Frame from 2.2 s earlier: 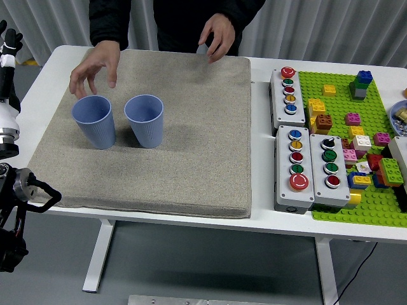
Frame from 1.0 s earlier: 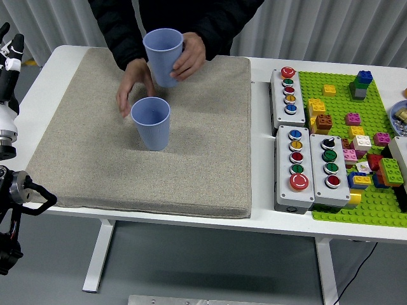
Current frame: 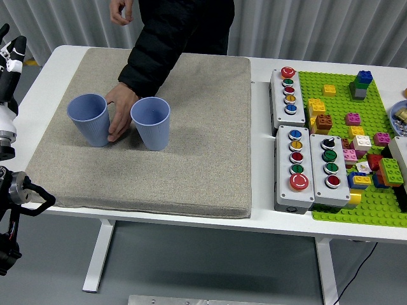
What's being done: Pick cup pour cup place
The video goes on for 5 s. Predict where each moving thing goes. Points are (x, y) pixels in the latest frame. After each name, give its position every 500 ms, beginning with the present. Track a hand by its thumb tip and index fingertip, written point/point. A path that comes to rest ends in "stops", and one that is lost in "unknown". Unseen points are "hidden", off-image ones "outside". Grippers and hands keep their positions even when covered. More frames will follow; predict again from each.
human hand on the left: (128, 20)/(125, 24) (141, 35)/(141, 41) (195, 1)/(193, 4) outside outside outside outside outside outside outside outside
human hand on the right: (100, 107)/(111, 132) (196, 23)/(191, 34) (271, 11)/(273, 15) (235, 10)/(240, 12) (226, 7)/(230, 9) outside outside outside outside outside outside
white and black robot hand: (22, 37)/(7, 25) (41, 57)/(15, 32) (72, 100)/(41, 65) (79, 118)/(48, 88) (83, 121)/(55, 95) (89, 126)/(62, 102) (95, 130)/(68, 107) (97, 128)/(70, 107) (102, 132)/(71, 107) (105, 133)/(73, 109) (108, 132)/(76, 109)

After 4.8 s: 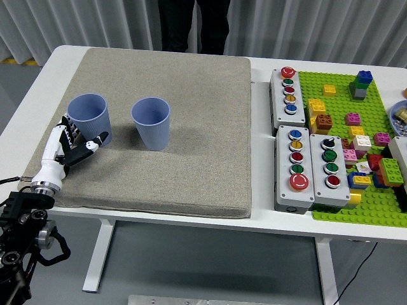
white and black robot hand: (106, 133)/(74, 109) (110, 130)/(78, 108) (113, 126)/(81, 107) (114, 125)/(83, 106) (111, 124)/(80, 106) (113, 124)/(82, 107) (113, 124)/(82, 107) (114, 122)/(84, 107) (113, 120)/(84, 107) stops

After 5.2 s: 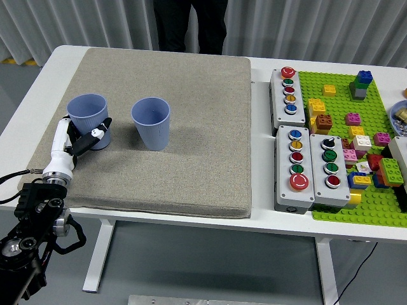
blue ribbed cup: (90, 120) (88, 119) (86, 117) (79, 111) (69, 101) (71, 98) (90, 106) (99, 108) (106, 107) (112, 103) (113, 100)
white and black robot hand: (110, 119)/(84, 107) (109, 117)/(82, 106) (107, 115)/(80, 105) (101, 110)/(73, 98) (93, 103)/(64, 87) (94, 107)/(65, 83) (112, 120)/(87, 89) (120, 125)/(100, 88) (125, 126)/(109, 85) (130, 123)/(118, 81) (131, 121)/(121, 79)

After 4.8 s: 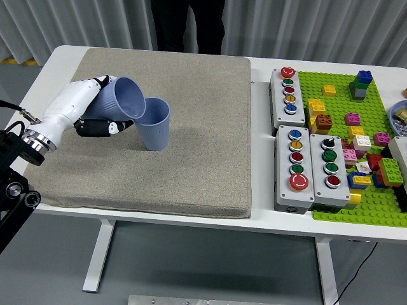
blue ribbed cup: (115, 101) (113, 100) (118, 104) (117, 102) (117, 102) (116, 100) (118, 102) (119, 101) (121, 98) (122, 97) (123, 93)
white and black robot hand: (133, 122)/(122, 81) (130, 121)/(122, 79) (134, 126)/(128, 84) (133, 124)/(128, 83) (132, 124)/(128, 83) (131, 122)/(128, 81) (132, 124)/(130, 83) (133, 123)/(131, 81) (135, 119)/(133, 78) (135, 118)/(134, 77) (137, 114)/(135, 72)

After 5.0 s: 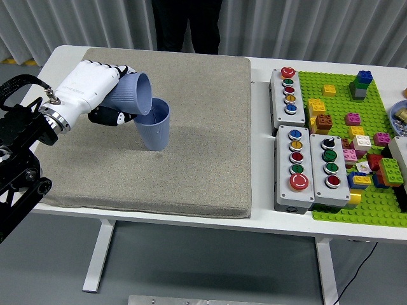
blue ribbed cup: (123, 93) (121, 89) (119, 89) (119, 90) (117, 89) (111, 81) (102, 67) (85, 81) (77, 109) (77, 121) (83, 124)
white and black robot hand: (137, 114)/(135, 72) (134, 111)/(135, 69) (132, 111)/(133, 70) (132, 112)/(133, 71) (129, 112)/(131, 71) (124, 104)/(123, 62) (122, 86)/(106, 46) (107, 83)/(78, 66) (99, 106)/(68, 97) (98, 116)/(68, 111) (103, 119)/(73, 113)

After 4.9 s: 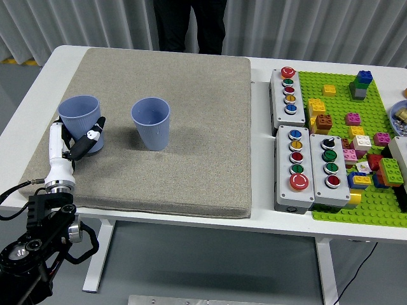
blue ribbed cup: (83, 123) (84, 125) (86, 125) (87, 128) (90, 126) (93, 130) (95, 130) (94, 131) (94, 132) stops
white and black robot hand: (103, 118)/(73, 112) (104, 120)/(74, 114) (106, 119)/(76, 114) (107, 124)/(78, 117) (109, 123)/(80, 114) (113, 127)/(83, 118) (116, 130)/(86, 119) (114, 128)/(82, 116) (114, 129)/(79, 115) (113, 131)/(76, 113) (113, 133)/(76, 115)

